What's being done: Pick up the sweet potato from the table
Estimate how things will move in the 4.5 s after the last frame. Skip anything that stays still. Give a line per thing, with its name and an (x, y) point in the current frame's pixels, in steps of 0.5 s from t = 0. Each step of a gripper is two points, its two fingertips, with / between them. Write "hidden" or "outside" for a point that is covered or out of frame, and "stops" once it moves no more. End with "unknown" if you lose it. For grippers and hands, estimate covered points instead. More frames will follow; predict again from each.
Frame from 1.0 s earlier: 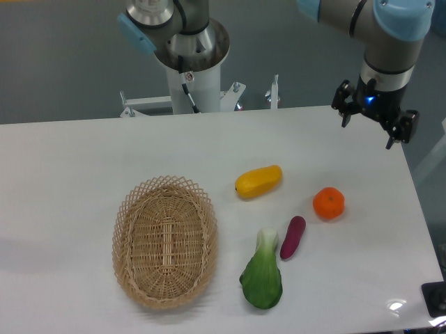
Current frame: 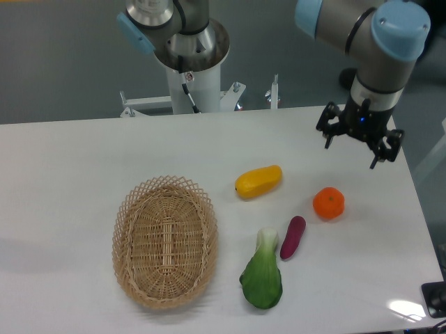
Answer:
purple sweet potato: (293, 237) (293, 237) (293, 237) (293, 237) (293, 237) (296, 236) (305, 233) (325, 218) (350, 189) (363, 167)
gripper: (369, 164)/(328, 146) (349, 197)/(309, 179) (320, 235)/(286, 215) (307, 241)/(275, 221) (305, 240)/(274, 221) (300, 234)/(289, 228) (309, 232)/(300, 227) (331, 218)/(321, 213) (356, 186)/(345, 181) (374, 163)/(364, 157)

